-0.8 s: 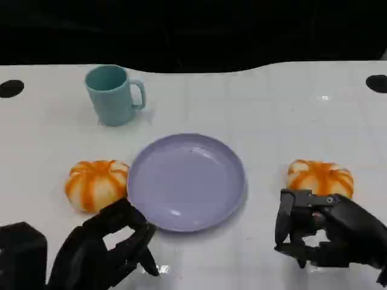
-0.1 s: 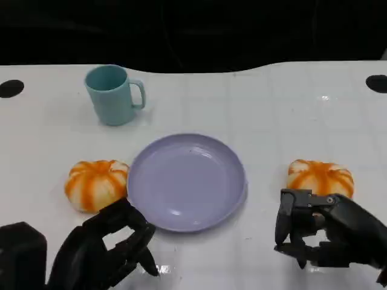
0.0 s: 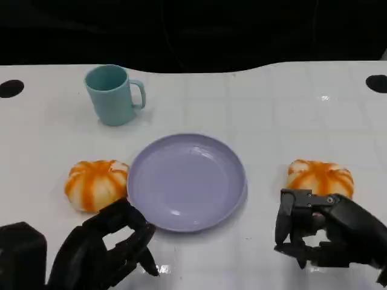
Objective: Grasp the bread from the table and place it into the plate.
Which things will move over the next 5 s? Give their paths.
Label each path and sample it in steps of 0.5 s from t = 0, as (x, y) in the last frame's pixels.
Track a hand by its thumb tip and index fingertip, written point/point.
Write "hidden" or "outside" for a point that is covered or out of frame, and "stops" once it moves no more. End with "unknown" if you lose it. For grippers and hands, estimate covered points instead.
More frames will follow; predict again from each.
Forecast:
orange striped bread roll: (320, 186) (320, 186) (320, 186) (320, 186) (320, 186) (320, 186) (320, 186) (320, 185) (322, 183) (330, 183) (322, 172)
right black robot hand: (275, 248)/(278, 243) (285, 244)/(272, 225) (298, 239)/(271, 204) (321, 232)/(283, 179) (331, 228)/(290, 172) (331, 224)/(291, 170) (328, 224)/(290, 173) (321, 226)/(284, 178) (315, 214)/(286, 178) (311, 204)/(294, 186) (300, 195)/(290, 180)

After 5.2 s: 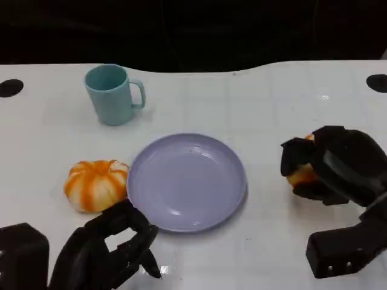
orange striped bread roll: (316, 164) (283, 158) (232, 158) (213, 175) (187, 163) (181, 161) (163, 178) (169, 179) stops
left black robot hand: (157, 227)/(149, 227) (157, 227)/(149, 227) (158, 228)/(151, 228) (161, 230)/(154, 230) stops
right black robot hand: (293, 190)/(285, 175) (269, 187)/(258, 179) (220, 187)/(214, 179) (202, 199)/(194, 193) (195, 208)/(166, 164) (195, 211)/(161, 148) (195, 205)/(163, 145) (216, 201)/(191, 166) (253, 214)/(237, 202) (270, 239)/(266, 231) (284, 257)/(288, 253)

